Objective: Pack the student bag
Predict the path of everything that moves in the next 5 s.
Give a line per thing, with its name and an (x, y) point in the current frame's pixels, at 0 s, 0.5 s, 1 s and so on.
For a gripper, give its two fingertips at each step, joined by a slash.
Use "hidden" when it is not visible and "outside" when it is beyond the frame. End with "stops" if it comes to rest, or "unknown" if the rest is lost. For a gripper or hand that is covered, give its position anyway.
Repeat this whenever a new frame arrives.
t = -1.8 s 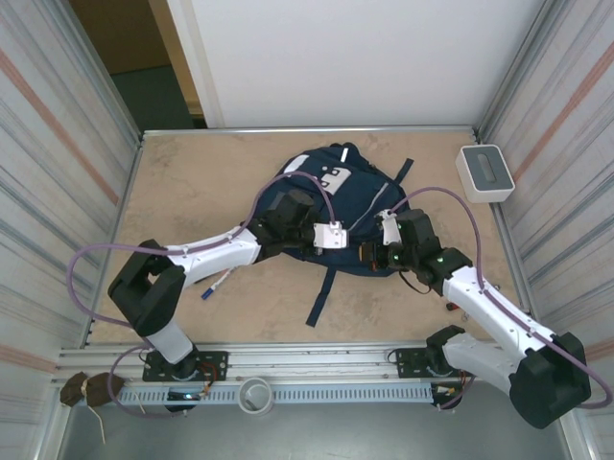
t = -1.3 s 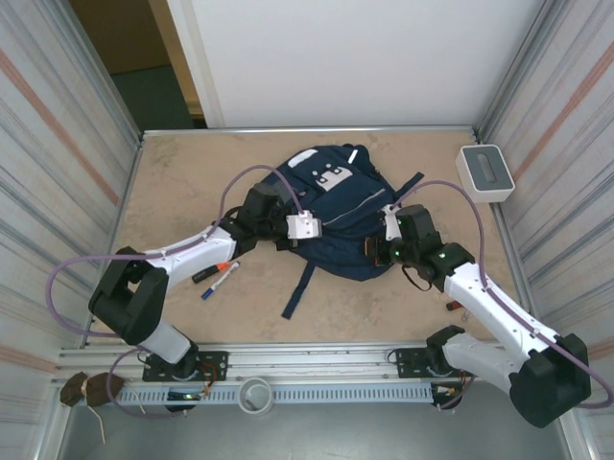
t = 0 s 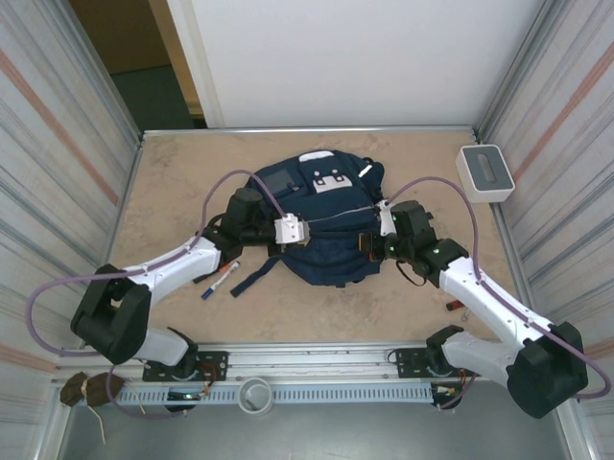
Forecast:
navy blue backpack: (318, 216) (316, 218) (314, 221) (313, 221) (314, 225) (315, 228) (319, 229) (324, 231) (329, 232) (332, 230) (344, 218)
robot's left gripper: (308, 229)/(308, 237) (325, 230)/(327, 253) (304, 232)/(304, 234) (317, 230)/(319, 257) (315, 238)/(315, 239) (310, 230)/(314, 256) (323, 247)/(323, 248) (315, 245)/(315, 247) (318, 251)/(318, 253) (328, 249)/(328, 252) (313, 220)/(315, 235)
robot's right gripper: (362, 240)/(363, 240) (345, 245)/(345, 245) (362, 236)/(362, 236) (348, 242)/(348, 242) (356, 234)/(356, 234) (359, 232)/(359, 232) (360, 237)/(360, 237) (373, 226)/(375, 226) (385, 203)/(403, 209) (384, 202)/(391, 206) (405, 229)/(406, 229)

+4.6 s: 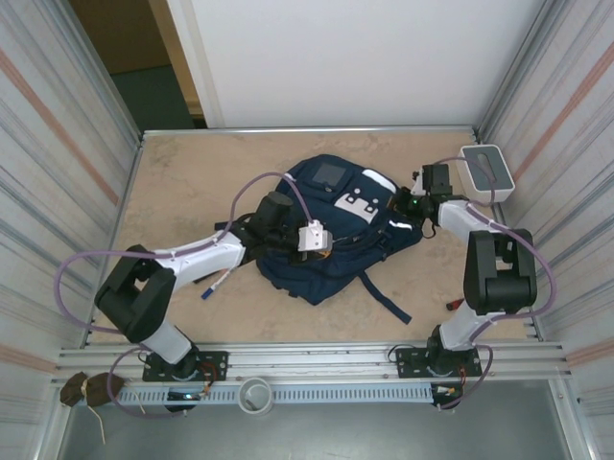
navy blue backpack: (334, 228) (346, 216) (340, 215) stops
robot's left gripper: (330, 248)/(330, 250) (294, 211)/(301, 229) (292, 211)/(315, 228) (310, 211)/(335, 232) (296, 218)/(318, 233) (288, 232)/(301, 241) (293, 242)/(294, 243) (290, 241)/(291, 242) (291, 243)/(291, 243) (291, 244)/(296, 248) (293, 240)/(293, 241)
robot's right gripper: (392, 205)/(393, 206) (395, 236)/(398, 237) (368, 220)/(383, 222) (373, 224)/(387, 228) (373, 227)/(387, 230) (373, 227)/(387, 230) (374, 228)/(389, 231) (341, 226)/(357, 226) (327, 221)/(341, 222) (331, 220)/(332, 220) (332, 220)/(332, 220)

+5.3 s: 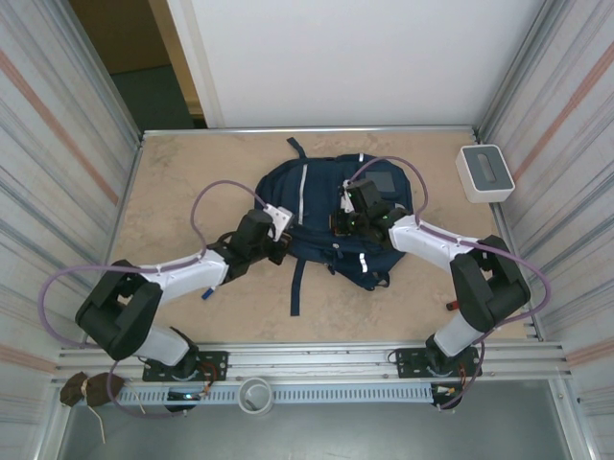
robot's left gripper: (286, 237)/(287, 237) (290, 243)/(290, 244) (323, 258)/(323, 259) (322, 258)/(323, 258) (297, 245)/(298, 245) (323, 259)/(324, 259) (340, 259)/(340, 260) (308, 251)/(309, 251) (310, 252)/(311, 253) (346, 253)/(347, 254) (337, 259)/(338, 260)
robot's right gripper: (335, 220)/(335, 220) (342, 217)/(342, 217) (352, 217)/(367, 220) (351, 229)/(354, 230) (357, 228)/(357, 228) (363, 215)/(369, 217) (365, 230)/(376, 234) (372, 230)/(373, 230) (368, 215)/(369, 216) (377, 214)/(390, 219) (375, 220)/(376, 220)

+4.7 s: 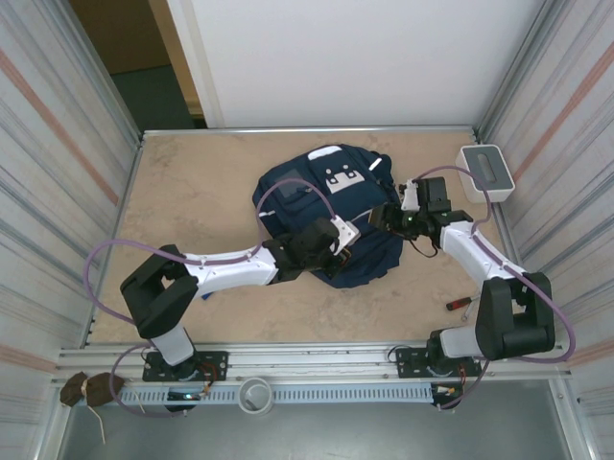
navy blue backpack: (332, 214) (329, 212) (327, 210) (323, 214) (322, 215) (322, 215) (322, 215) (322, 215) (322, 215) (319, 219) (318, 221)
white marker with blue cap: (221, 281) (221, 281) (222, 282) (223, 283) (223, 283) (223, 283) (223, 283) (226, 287) (255, 267) (287, 234) (303, 219)
black highlighter with orange cap: hidden (222, 264) (214, 270) (212, 271) (212, 271) hidden hidden (212, 271) hidden hidden (212, 271)
robot's left gripper: (346, 254)/(347, 254) (316, 260)/(317, 260) (286, 239)/(286, 239) (232, 222)/(257, 225) (215, 238)/(247, 236) (210, 263)/(241, 258) (214, 282)/(245, 278) (228, 281)/(241, 280) (255, 266)/(259, 266) (293, 222)/(295, 221) (296, 213)/(299, 211)
robot's right gripper: (371, 219)/(383, 224) (377, 219)/(377, 219) (367, 220)/(367, 220) (333, 247)/(346, 242) (317, 248)/(332, 227) (316, 228)/(318, 226) (317, 223)/(318, 222) (318, 219)/(319, 219) (322, 207)/(323, 206) (308, 191)/(309, 191) (305, 191)/(306, 191)

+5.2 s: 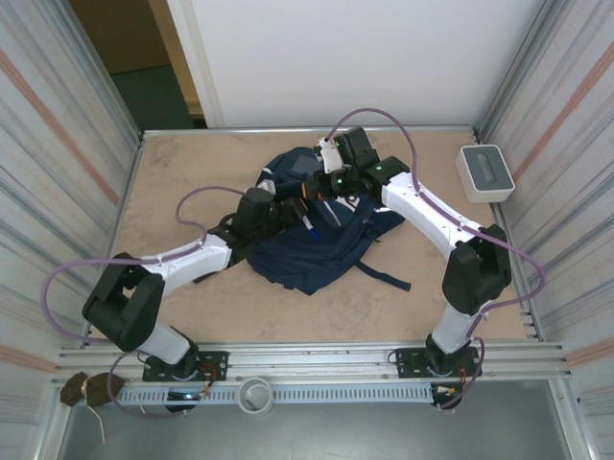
white marker with blue cap: (305, 218) (325, 218) (325, 218) (329, 217) (329, 217) (329, 216) (331, 216) (332, 216) (332, 217) (327, 217) (327, 217)
black highlighter with orange cap: (212, 271) (212, 271) hidden hidden (232, 268) (242, 267) (268, 246) (306, 218) (312, 215) stops
robot's left gripper: (293, 214)/(304, 207) (220, 233)/(243, 226) (202, 272)/(230, 262) (219, 273)/(246, 266) (223, 274)/(253, 272) (235, 276)/(244, 276) (270, 249)/(276, 248) (309, 215)/(317, 210) (269, 221)/(291, 217) (204, 253)/(237, 249) (203, 253)/(236, 254)
robot's right gripper: (305, 190)/(306, 190) (309, 198)/(310, 198) (314, 200)/(315, 200) (319, 199)/(320, 199) (320, 199)/(321, 199) (321, 199)/(322, 199) (321, 199)/(322, 199) (317, 188)/(318, 188) stops

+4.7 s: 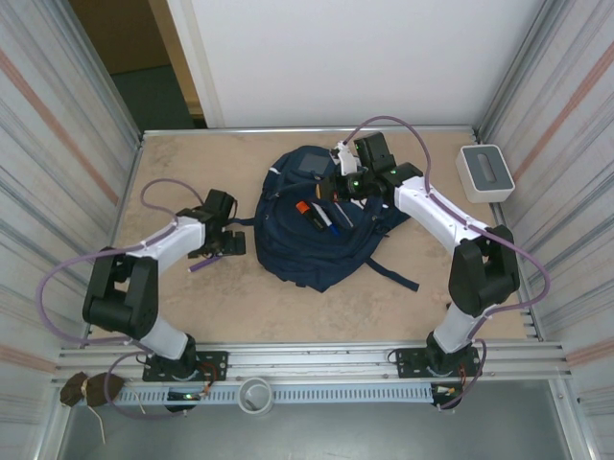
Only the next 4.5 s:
purple marker: (206, 263) (206, 263) (214, 264) (248, 241) (298, 221) (309, 219) (310, 218) hidden hidden hidden
robot's left gripper: (204, 251)/(237, 249) (202, 255)/(232, 256) (215, 253)/(223, 253) (245, 229)/(247, 228) (291, 210)/(294, 207) (293, 218)/(302, 213) (306, 214)/(318, 212) (251, 218)/(271, 217) (270, 219)/(289, 219) (300, 247)/(314, 248)
robot's right gripper: (318, 192)/(319, 192) (319, 191)/(320, 191) (319, 191)/(320, 191) (319, 192)/(320, 192) (318, 193)/(319, 193) (318, 193)/(319, 193) (318, 197)/(319, 197) (321, 233)/(328, 233) (360, 213)/(373, 216) (360, 201)/(367, 203)

